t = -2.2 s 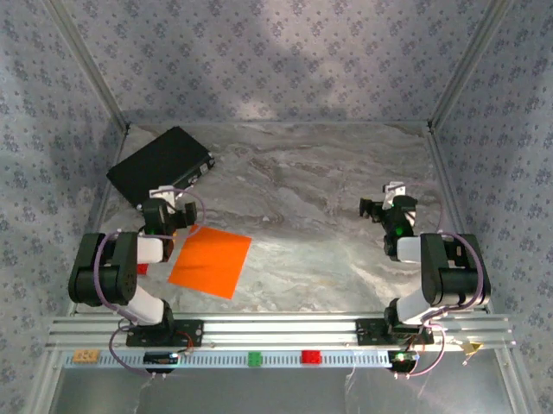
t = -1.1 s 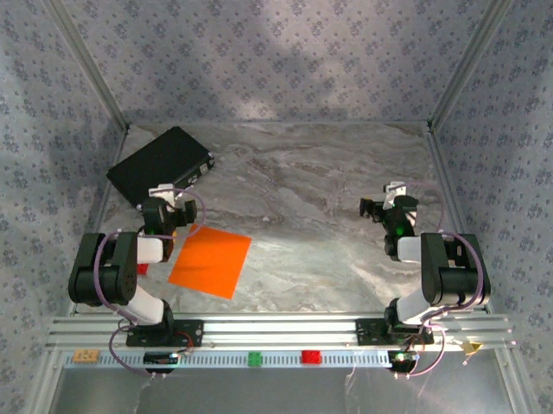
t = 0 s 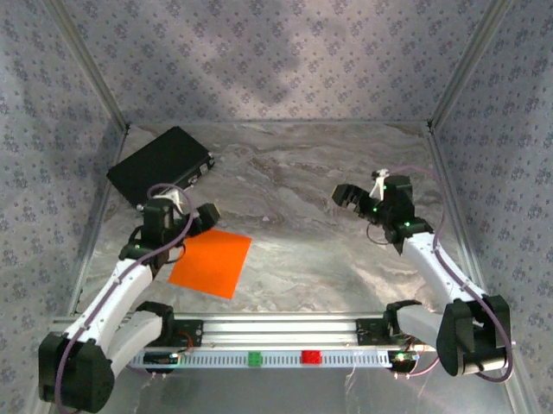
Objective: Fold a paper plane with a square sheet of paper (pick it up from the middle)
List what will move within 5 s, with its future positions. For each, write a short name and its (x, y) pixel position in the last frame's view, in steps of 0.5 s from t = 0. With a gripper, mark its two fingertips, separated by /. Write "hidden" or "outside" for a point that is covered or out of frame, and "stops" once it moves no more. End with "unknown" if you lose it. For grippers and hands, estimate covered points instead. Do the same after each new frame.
orange square paper sheet: (211, 260) (211, 260) (219, 256) (241, 248) (257, 245) (265, 247) (280, 248) stops
robot's left gripper: (190, 221)/(213, 209) (203, 256)/(228, 245) (211, 259)/(235, 247) (244, 246)/(267, 232) (246, 230)/(274, 227) (249, 239)/(275, 233) (261, 239)/(289, 233) (260, 237)/(290, 237) (262, 245)/(292, 247) (255, 242)/(285, 246) (260, 244)/(290, 243)
robot's right gripper: (336, 191)/(357, 202) (322, 206)/(344, 217) (323, 211)/(345, 223) (330, 216)/(353, 230) (330, 218)/(352, 233) (327, 220)/(350, 235) (334, 216)/(356, 233) (336, 217)/(357, 234) stops

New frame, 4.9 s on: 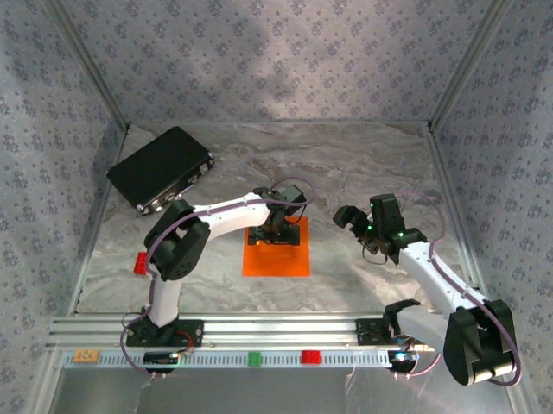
orange square paper sheet: (276, 247) (276, 247) (276, 247) (276, 247) (276, 247) (276, 247) (276, 247) (276, 247) (277, 246) (279, 245) (287, 238)
robot's left gripper: (260, 243)/(289, 243) (259, 246)/(288, 245) (260, 243)/(290, 242) (261, 244)/(290, 244) (261, 245)/(290, 244) (262, 244)/(290, 244) (262, 244)/(290, 244) (263, 245)/(290, 244) (264, 245)/(291, 244) (270, 244)/(285, 245) (282, 236)/(294, 234)

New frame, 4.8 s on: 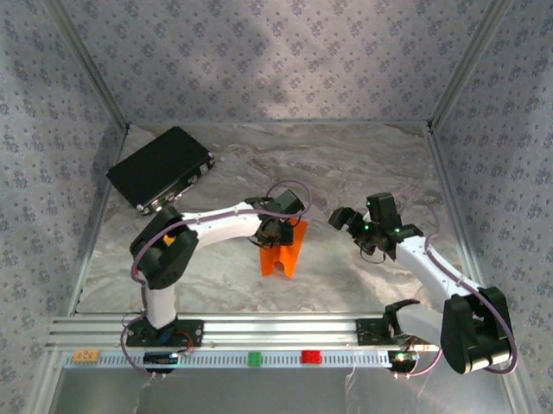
orange square paper sheet: (281, 244) (297, 230) (307, 229) (302, 236) (300, 239) (298, 240) stops
robot's left gripper: (274, 240)/(286, 240) (288, 227)/(297, 222) (297, 229)/(304, 223) (291, 241)/(299, 235) (283, 240)/(297, 233) (276, 239)/(289, 235) (276, 239)/(291, 237) (276, 240)/(292, 238) (276, 240)/(292, 238) (276, 239)/(295, 237) (266, 233)/(291, 225)
robot's right gripper: (332, 221)/(353, 239) (340, 213)/(360, 231) (337, 214)/(358, 232) (336, 214)/(355, 231) (334, 214)/(354, 230) (329, 217)/(345, 231) (322, 226)/(333, 234) (313, 236)/(316, 238) (306, 238)/(308, 239) (305, 243)/(305, 243) (304, 244)/(304, 244)

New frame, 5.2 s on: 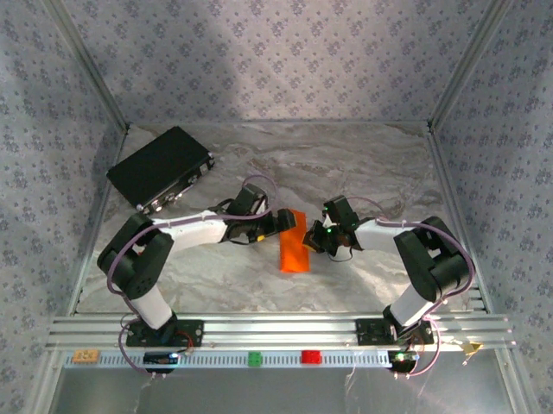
robot's left gripper: (269, 234)/(292, 224) (276, 235)/(292, 228) (279, 240)/(294, 234) (281, 241)/(290, 238) stops
robot's right gripper: (304, 244)/(304, 244) (304, 244)/(304, 244) (304, 244)/(304, 244) (305, 242)/(306, 244) (332, 221)/(336, 224) (334, 228)/(338, 232) stops

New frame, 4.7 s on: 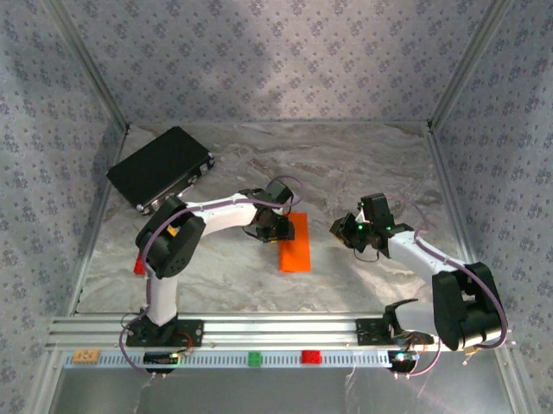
robot's right gripper: (331, 231)/(335, 235) (331, 231)/(334, 235) (330, 231)/(334, 235) (330, 231)/(334, 235) (330, 231)/(334, 235) (330, 231)/(334, 235) (330, 231)/(334, 235) (330, 232)/(334, 236) (320, 235)/(321, 236) (304, 237)/(304, 237) (301, 240)/(301, 240)

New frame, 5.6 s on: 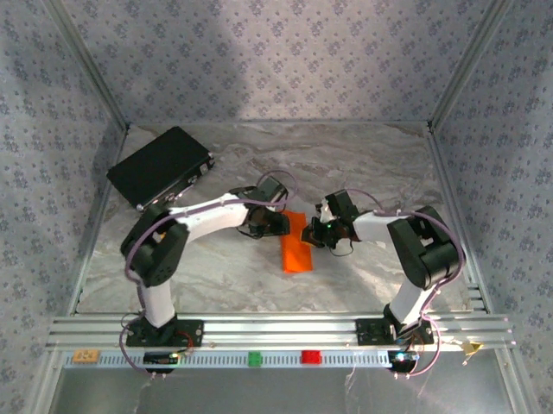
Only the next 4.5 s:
robot's left gripper: (269, 233)/(284, 232) (280, 221)/(280, 221) (290, 228)/(290, 228) (285, 239)/(285, 239) (284, 236)/(284, 236) (282, 230)/(282, 230) (283, 223)/(283, 223) (280, 224)/(280, 224) (278, 215)/(278, 215) (276, 211)/(276, 211)

